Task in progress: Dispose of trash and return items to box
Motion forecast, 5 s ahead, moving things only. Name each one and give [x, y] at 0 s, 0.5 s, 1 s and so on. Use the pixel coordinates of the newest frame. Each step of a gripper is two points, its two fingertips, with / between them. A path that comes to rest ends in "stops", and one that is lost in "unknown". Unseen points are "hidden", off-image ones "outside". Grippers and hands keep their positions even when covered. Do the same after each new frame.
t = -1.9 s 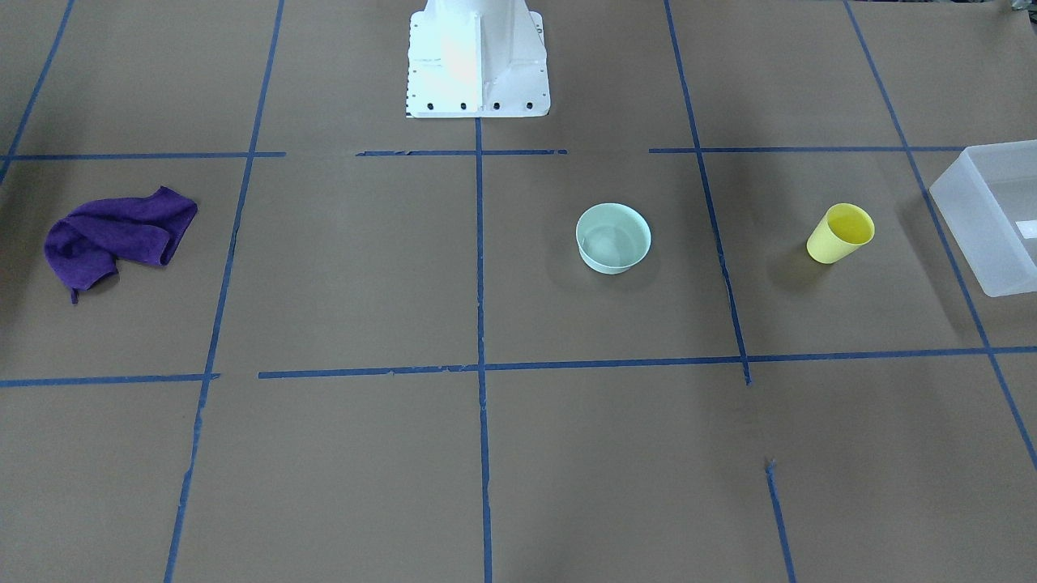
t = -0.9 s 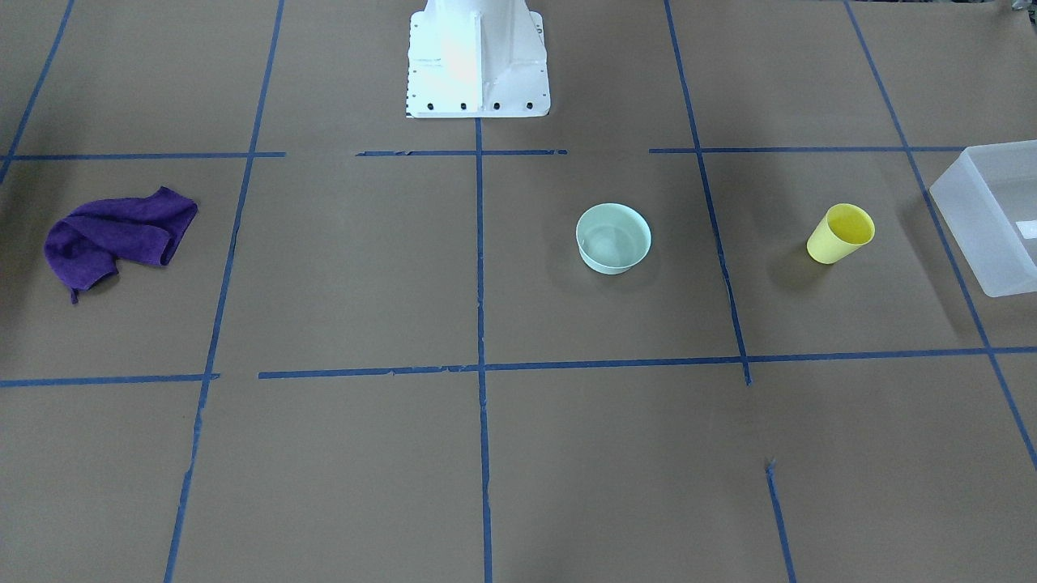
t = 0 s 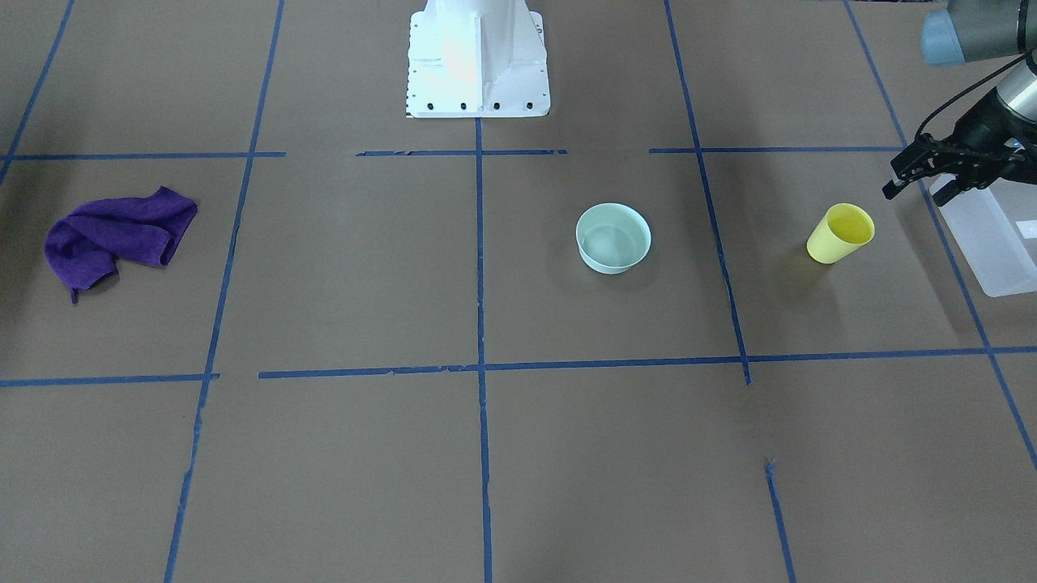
yellow cup: [839, 233] [839, 233] [839, 233] [839, 233] [839, 233] [836, 230] [832, 225] [852, 218] [896, 209] [941, 201] hidden
robot's left gripper: [925, 205]/[880, 198] [905, 220]/[862, 214] [886, 229]/[846, 222] [875, 233]/[840, 227] [861, 234]/[846, 231] [854, 233]/[839, 231] [843, 231]/[841, 231] [843, 219]/[841, 218] [859, 209]/[857, 209] [953, 205]/[951, 205] outside
robot's right gripper: outside outside outside outside outside outside outside outside outside outside [36, 223]/outside

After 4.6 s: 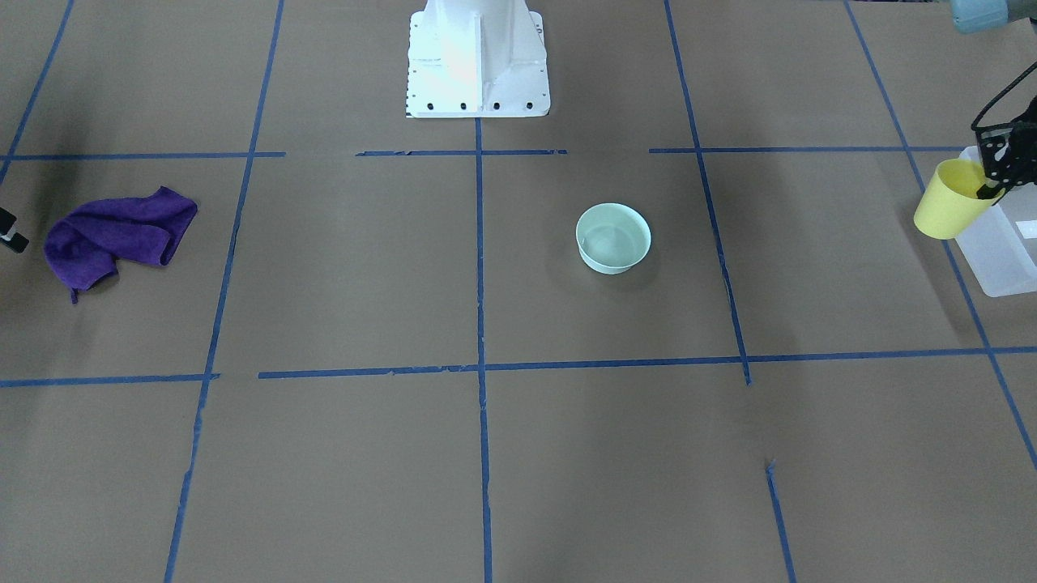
yellow cup: [951, 199] hidden hidden hidden hidden hidden hidden [1021, 198] stops
purple cloth: [115, 236] [115, 236] [115, 236] [109, 236] [98, 235] [54, 220] hidden hidden hidden hidden hidden
robot's left gripper: [980, 204]/[978, 203] outside outside outside outside outside outside [1030, 202]/[1028, 202] [1035, 211]/[1014, 204] outside/[1017, 202] outside/[1023, 205]
robot's right gripper: outside [49, 218]/outside [80, 209]/[22, 203] [65, 213]/[28, 208] [40, 208]/[36, 208] outside outside outside outside outside outside

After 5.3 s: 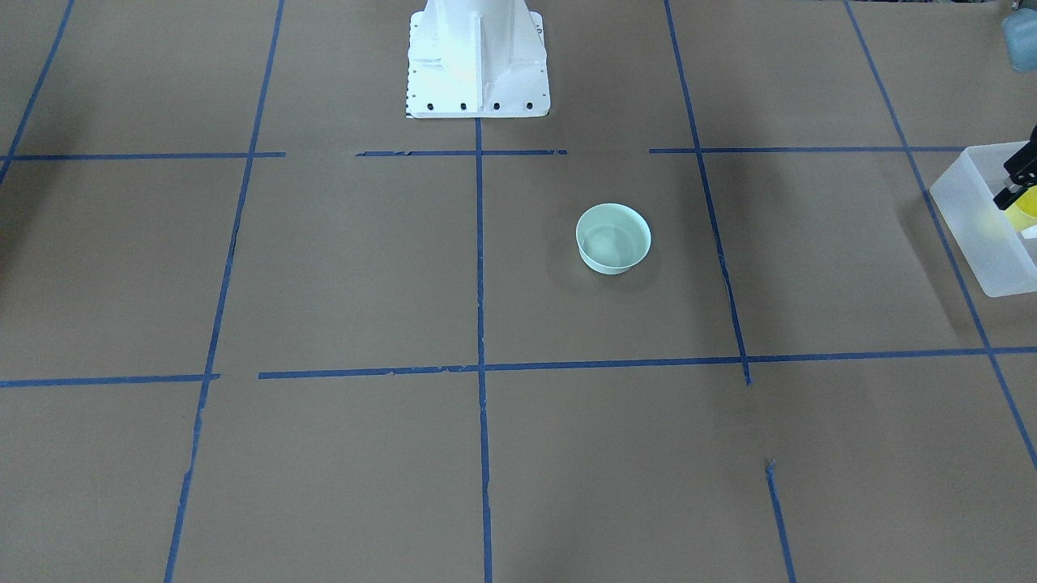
pale green bowl: [612, 238] [612, 238] [612, 238] [612, 238] [612, 238] [612, 238] [620, 237] [647, 234] [673, 231] [752, 236] [866, 246]
robot's left gripper: outside/[988, 210] [928, 229]/[882, 215] [799, 231]/[756, 223] [719, 230]/[676, 227] [682, 230]/[636, 232] [665, 233]/[623, 236] [648, 240]/[635, 241] [639, 232]/[637, 232] [686, 224]/[685, 225] [771, 245]/[769, 245] [881, 275]/[879, 275]

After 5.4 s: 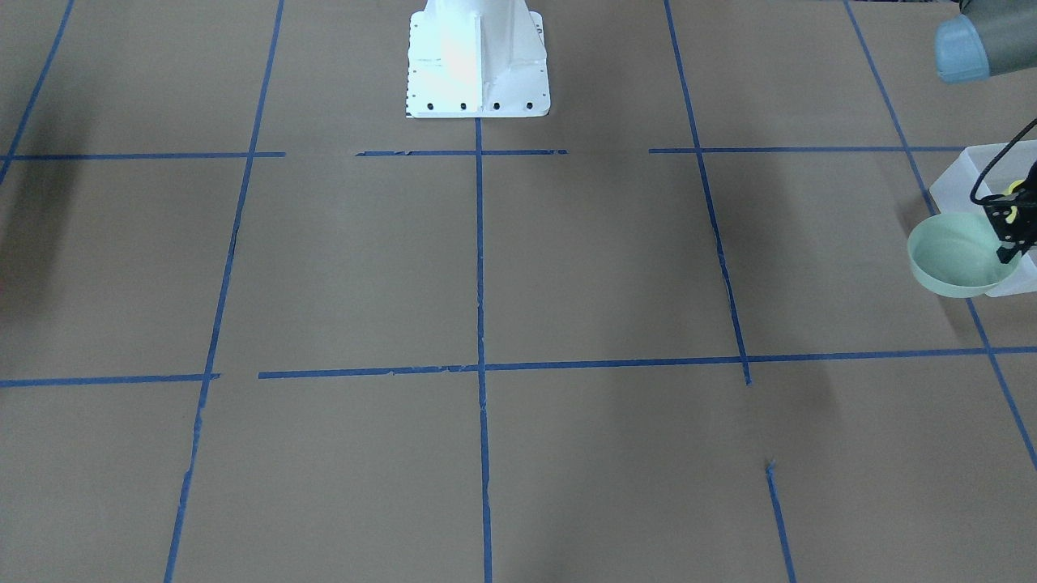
robot's left gripper: [997, 263]/[995, 263] outside outside outside outside outside outside outside stops

